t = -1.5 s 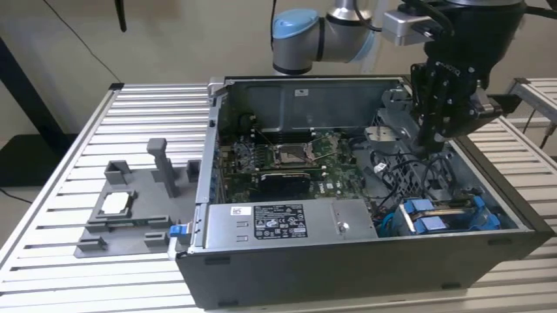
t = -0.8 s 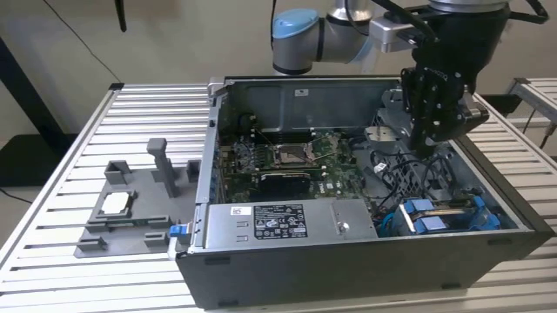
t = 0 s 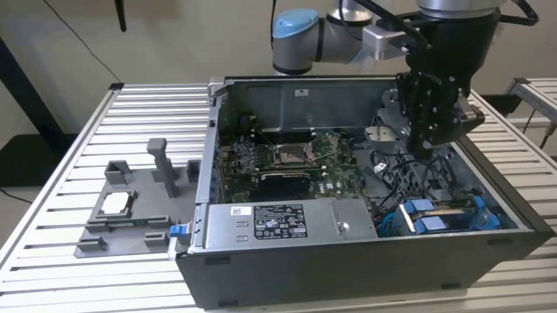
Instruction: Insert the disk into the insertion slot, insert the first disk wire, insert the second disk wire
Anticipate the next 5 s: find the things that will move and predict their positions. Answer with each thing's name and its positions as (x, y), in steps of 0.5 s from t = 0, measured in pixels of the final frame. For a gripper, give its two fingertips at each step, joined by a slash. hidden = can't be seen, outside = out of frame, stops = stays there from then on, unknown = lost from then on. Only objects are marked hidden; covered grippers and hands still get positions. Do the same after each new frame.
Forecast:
black disk cable: (398, 175) (398, 175) (398, 175) (398, 175) (398, 175) (398, 174) (398, 174) (398, 174) (401, 173) (405, 172) (409, 171)
gripper: (414, 151)/(421, 159) (414, 152)/(421, 160) (412, 152)/(419, 160) (412, 151)/(420, 158) (411, 151)/(418, 158) (412, 152)/(417, 157) (413, 153)/(416, 156) (414, 156)/(417, 158) (420, 162)/(422, 165) (425, 169)/(428, 171) (430, 175)/(433, 178)

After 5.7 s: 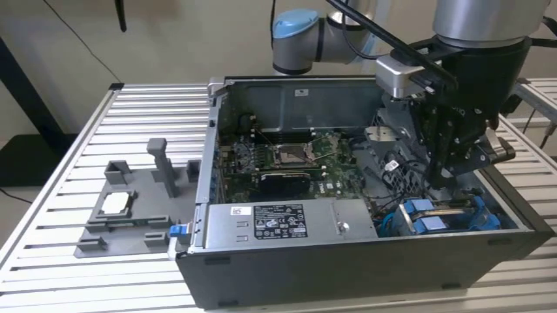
gripper: (435, 181)/(438, 184) (431, 177)/(434, 180) (429, 172)/(432, 175) (433, 173)/(436, 176) (439, 174)/(441, 177) (441, 175)/(444, 179) (440, 173)/(443, 177) (444, 177)/(446, 181) (446, 182)/(449, 185) stops

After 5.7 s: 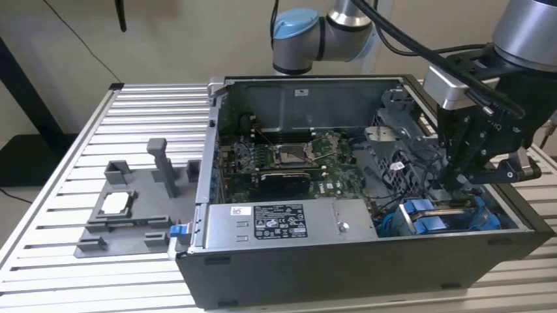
gripper: (447, 183)/(449, 186) (444, 180)/(447, 183) (445, 184)/(448, 188) (443, 189)/(446, 193) (442, 191)/(444, 195) (442, 193)/(444, 196) (442, 194)/(444, 198) (442, 195)/(444, 198) (442, 195)/(444, 198) (441, 197)/(443, 200) (439, 195)/(444, 203)

